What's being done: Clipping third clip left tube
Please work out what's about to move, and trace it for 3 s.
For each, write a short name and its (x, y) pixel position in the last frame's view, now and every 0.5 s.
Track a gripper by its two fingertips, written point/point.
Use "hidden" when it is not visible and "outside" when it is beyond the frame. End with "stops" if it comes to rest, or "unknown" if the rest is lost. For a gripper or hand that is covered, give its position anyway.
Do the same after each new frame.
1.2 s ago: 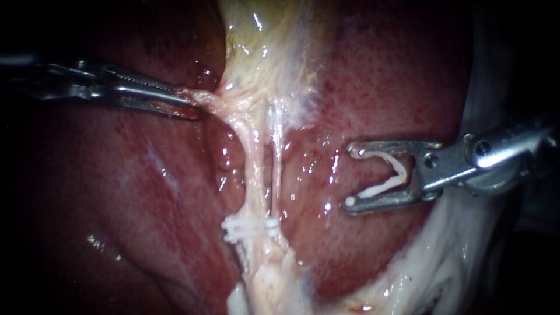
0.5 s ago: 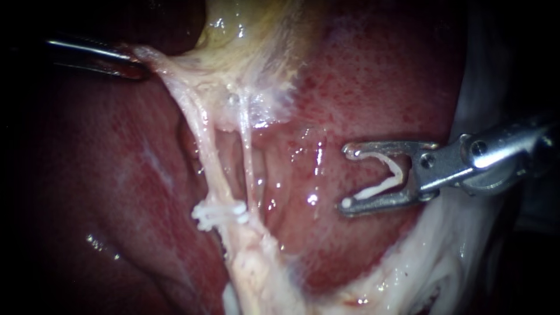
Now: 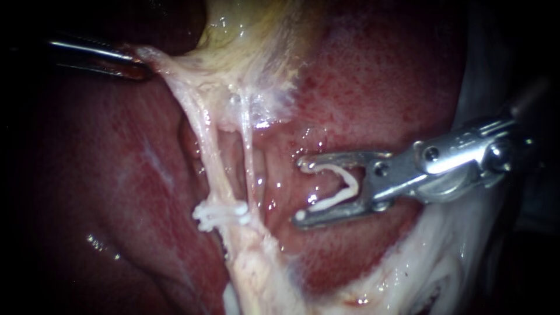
white surgical clip: (333, 188) (299, 185) (264, 182) (234, 183) (209, 182) (204, 174) (202, 170)
left gripper: (147, 56)/(150, 74) (150, 57)/(152, 75) (153, 58)/(155, 76) (155, 58)/(157, 76) stops
right gripper: (299, 163)/(295, 220) (268, 163)/(262, 213) (236, 163)/(229, 206) (206, 167)/(197, 207) (180, 168)/(170, 206) (173, 166)/(168, 191) (169, 165)/(167, 179)

